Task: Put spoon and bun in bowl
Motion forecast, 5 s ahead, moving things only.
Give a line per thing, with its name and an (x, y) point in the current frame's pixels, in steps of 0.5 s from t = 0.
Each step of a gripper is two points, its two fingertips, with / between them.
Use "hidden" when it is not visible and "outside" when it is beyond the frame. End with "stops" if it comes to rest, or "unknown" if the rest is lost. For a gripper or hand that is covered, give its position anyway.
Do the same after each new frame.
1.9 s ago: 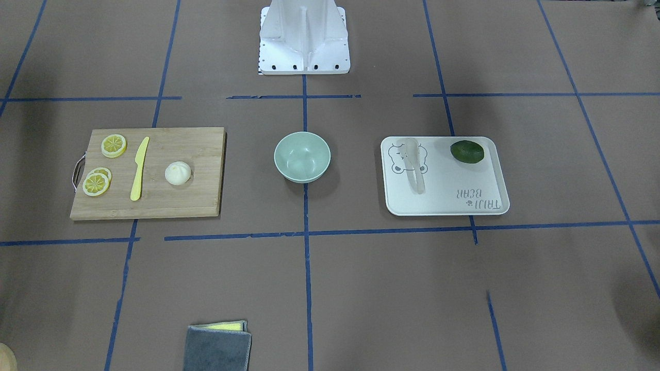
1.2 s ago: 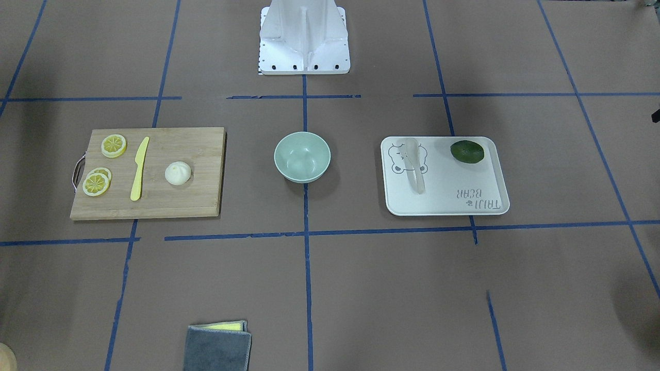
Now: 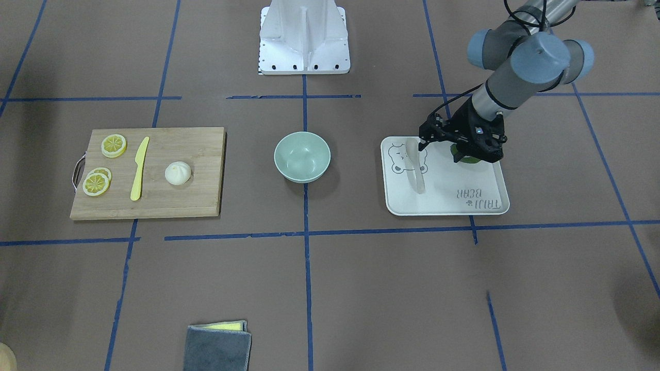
white spoon: (415, 163) (415, 163) (415, 163) (414, 164) (414, 165) (368, 167) (338, 169) (319, 170) (306, 171) stops
robot's left gripper: (454, 160)/(422, 149) (450, 175)/(417, 170) (437, 174)/(405, 172) (429, 175)/(404, 173) (415, 175)/(409, 175) (373, 176)/(366, 175) (319, 176)/(312, 174) (309, 174)/(301, 172) (339, 173)/(306, 166) (415, 185)/(376, 176) (481, 183)/(439, 173)
robot's right gripper: outside outside outside outside outside outside outside outside outside (71, 132)/(32, 142) (184, 141)/(148, 146)

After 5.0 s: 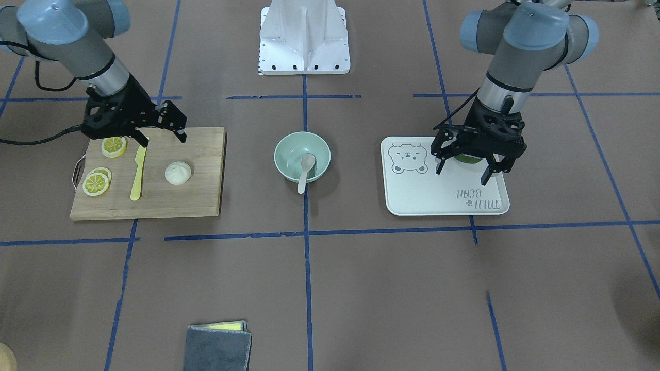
white bun: (177, 173) (177, 173) (177, 173) (177, 173) (177, 173) (202, 168) (246, 160) (290, 152) (305, 152) stops
robot's left gripper: (481, 183)/(440, 173) (491, 182)/(450, 172) (491, 183)/(450, 173) (491, 183)/(449, 173) (491, 183)/(449, 173) (490, 183)/(449, 172) (492, 182)/(451, 171) (493, 182)/(451, 171) (493, 182)/(452, 171) (522, 185)/(480, 172) (633, 186)/(585, 169)
robot's right gripper: (185, 141)/(150, 146) (202, 155)/(165, 153) (197, 165)/(161, 162) (192, 169)/(160, 166) (184, 171)/(168, 169) (188, 168)/(184, 168) (255, 149)/(252, 148) (303, 143)/(301, 143) (314, 145)/(299, 145) (294, 148)/(259, 147) (175, 154)/(136, 156)

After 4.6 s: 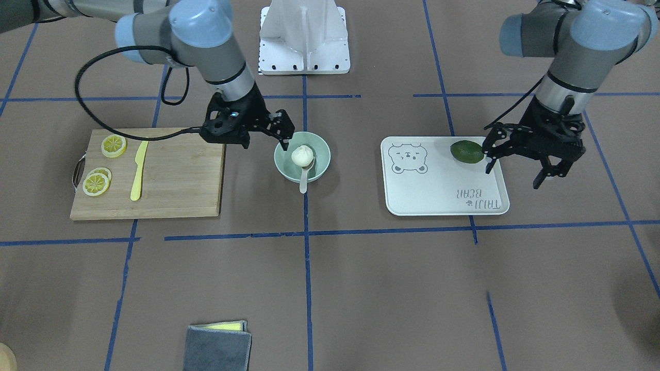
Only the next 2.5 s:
robot's left gripper: (533, 186)/(490, 172) (651, 184)/(602, 166) outside outside outside outside
robot's right gripper: (283, 148)/(247, 147) (155, 156)/(115, 158) (15, 152)/outside outside outside outside

